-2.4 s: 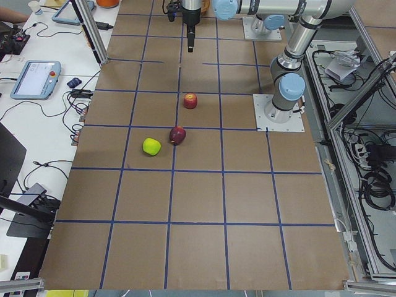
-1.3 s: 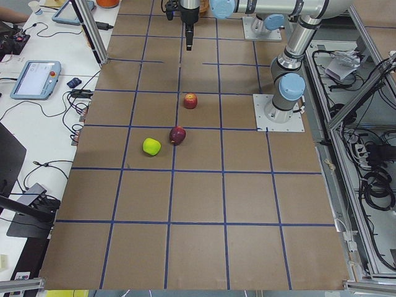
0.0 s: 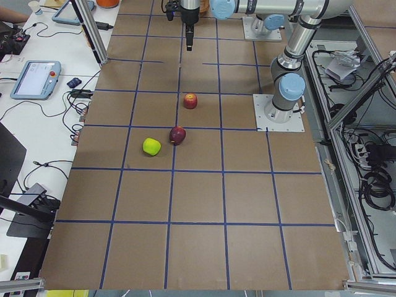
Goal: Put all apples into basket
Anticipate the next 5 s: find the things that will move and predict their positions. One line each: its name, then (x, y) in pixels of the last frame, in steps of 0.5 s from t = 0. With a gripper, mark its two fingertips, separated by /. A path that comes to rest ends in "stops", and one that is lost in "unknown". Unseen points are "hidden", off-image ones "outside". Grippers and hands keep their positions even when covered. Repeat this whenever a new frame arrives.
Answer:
red-yellow apple: (191, 101) (191, 101) (191, 101) (191, 101) (191, 101) (191, 101) (191, 101) (191, 101) (186, 86) (181, 71) (179, 63)
robot's left gripper: (189, 51)/(189, 39) (189, 51)/(189, 39) (189, 51)/(189, 39) (189, 61)/(190, 48) (187, 94)/(189, 81) (187, 103)/(189, 91) (189, 106)/(191, 94) (189, 108)/(191, 96) (185, 103)/(187, 93) (182, 81)/(182, 72) (180, 63)/(178, 53)

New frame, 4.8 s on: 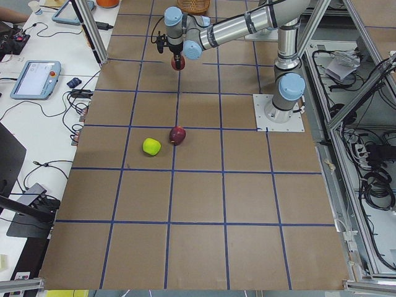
red-yellow apple: (178, 63) (179, 63) (180, 62) (180, 62) (180, 62) (180, 62) (180, 62) (178, 47) (175, 33) hidden hidden
dark red apple: (178, 135) (178, 135) (178, 135) (178, 135) (178, 135) (178, 135) (178, 135) (177, 135) (176, 132) (172, 112) (167, 93)
robot's left gripper: (179, 70)/(178, 60) (181, 61)/(180, 51) (181, 66)/(179, 57) (174, 65)/(172, 53) (168, 78)/(171, 67) (171, 92)/(173, 79) (180, 127)/(180, 112) (177, 138)/(178, 123) (175, 142)/(177, 127) (176, 142)/(178, 128) (170, 121)/(174, 107)
robot's right gripper: outside outside outside (187, 2)/outside (176, 31)/(177, 22) (179, 58)/(179, 49) (180, 66)/(180, 57) (179, 65)/(179, 58) (175, 36)/(175, 29) (181, 5)/outside outside

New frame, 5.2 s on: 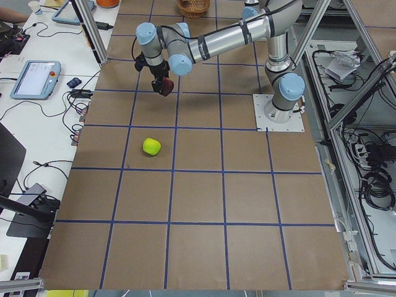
dark red apple: (166, 87) (169, 75) (172, 63) (174, 54) hidden hidden (170, 57) (170, 57) (170, 57) (170, 57) (170, 41)
robot's left gripper: (164, 100)/(169, 87) (164, 62)/(166, 51) (170, 56)/(170, 45) (172, 60)/(172, 50) (172, 62)/(172, 52) (161, 89)/(161, 76) (148, 125)/(152, 109) (141, 144)/(148, 128) (144, 154)/(150, 138) (146, 156)/(152, 140) (147, 156)/(152, 141)
robot's right gripper: outside outside outside outside outside (177, 16)/(179, 7) (175, 38)/(176, 30) (173, 55)/(174, 47) (170, 60)/(170, 52) (169, 64)/(169, 55) (168, 51)/(169, 43)

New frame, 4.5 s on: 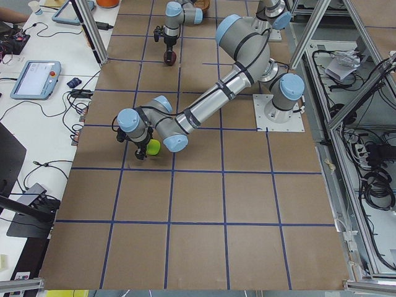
dark red apple: (170, 58) (170, 42) (176, 20) (181, 2) hidden (184, 2) hidden hidden hidden hidden hidden
green apple: (152, 147) (152, 148) (154, 122) (157, 92) (165, 63) (170, 55) (172, 55) stops
robot's left gripper: (146, 156)/(152, 140) (147, 156)/(152, 141) (152, 143)/(155, 130) (157, 90)/(159, 79) (165, 67)/(165, 58) (168, 61)/(167, 53) (173, 61)/(172, 53) (173, 60)/(172, 50) (169, 59)/(168, 47) (171, 52)/(174, 40) (184, 47)/(185, 35)
robot's right gripper: (169, 64)/(169, 55) (168, 53)/(169, 45) (172, 21)/(175, 13) (181, 4)/outside (186, 0)/outside outside (186, 1)/outside (182, 15)/(181, 8) (179, 27)/(178, 19) (172, 39)/(174, 32) (173, 53)/(174, 45)

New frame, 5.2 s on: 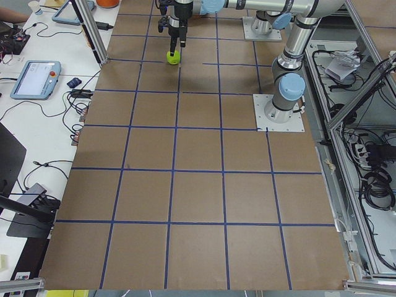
green apple: (173, 57) (173, 57) (172, 47) hidden hidden hidden (192, 6) stops
robot's right gripper: (172, 57)/(174, 48) (172, 64)/(173, 56) (171, 60)/(172, 52) (174, 34)/(175, 26) (182, 13)/(181, 5) (187, 6)/outside (190, 7)/outside outside outside outside outside

